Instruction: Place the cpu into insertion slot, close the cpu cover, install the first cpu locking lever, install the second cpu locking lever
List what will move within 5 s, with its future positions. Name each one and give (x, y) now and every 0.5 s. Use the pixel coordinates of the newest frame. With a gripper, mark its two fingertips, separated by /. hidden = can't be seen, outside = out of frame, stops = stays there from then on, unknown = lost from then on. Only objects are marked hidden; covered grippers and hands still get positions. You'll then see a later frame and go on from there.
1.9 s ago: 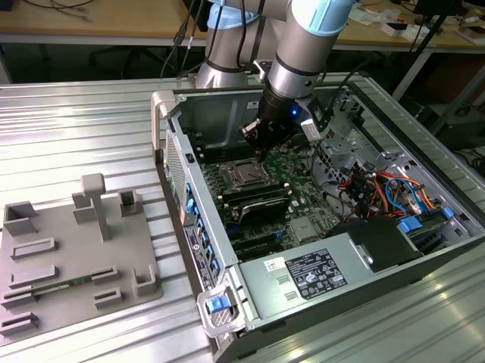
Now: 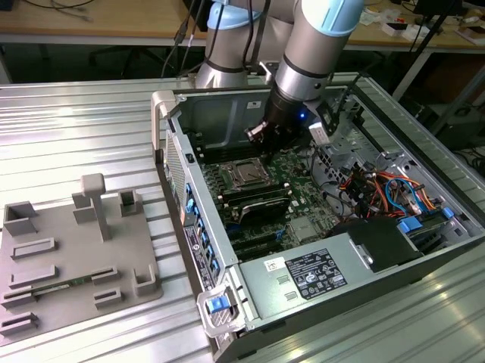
gripper: (266, 158)/(266, 158) (271, 166)/(270, 166) (274, 171)/(274, 172) (273, 173)/(273, 173) (272, 173)/(272, 173) (272, 173)/(272, 173) (272, 174)/(272, 174) (266, 176)/(266, 176) (261, 178)/(261, 178) (255, 179)/(255, 180) (250, 183)/(249, 183)

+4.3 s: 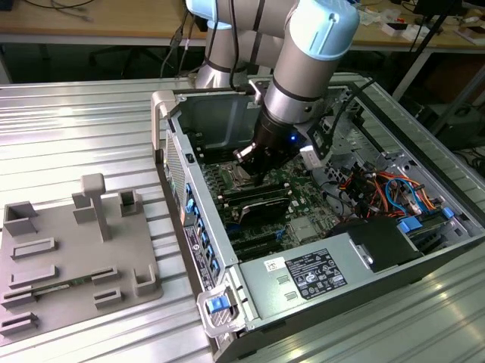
gripper: (259, 178)/(258, 178) (251, 182)/(251, 182) (247, 184)/(247, 184) (247, 183)/(246, 183) (247, 182)/(247, 182) (245, 179)/(245, 179) (245, 178)/(245, 178) (246, 178)/(245, 178) (247, 177)/(246, 177) (250, 176)/(249, 176) (251, 176)/(250, 176)

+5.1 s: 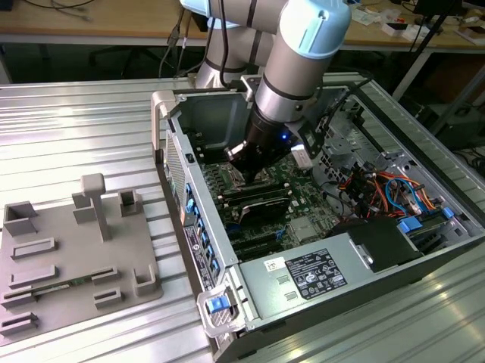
gripper: (251, 176)/(251, 176) (251, 179)/(251, 179) (248, 182)/(248, 182) (246, 182)/(245, 182) (244, 184)/(244, 184) (243, 183)/(243, 183) (242, 183)/(242, 183) (241, 184)/(241, 184) stops

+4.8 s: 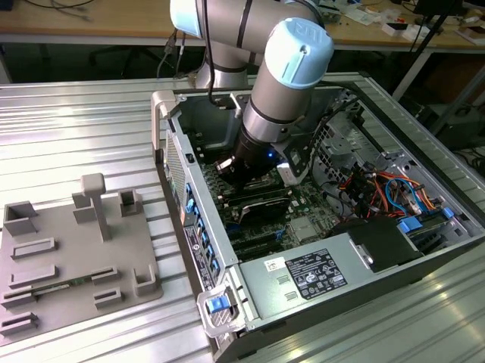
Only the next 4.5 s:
gripper: (240, 186)/(240, 186) (242, 189)/(242, 189) (241, 187)/(241, 187) (240, 185)/(240, 185) (239, 184)/(239, 184) (238, 184)/(238, 184) (240, 181)/(240, 181) (241, 176)/(241, 176) stops

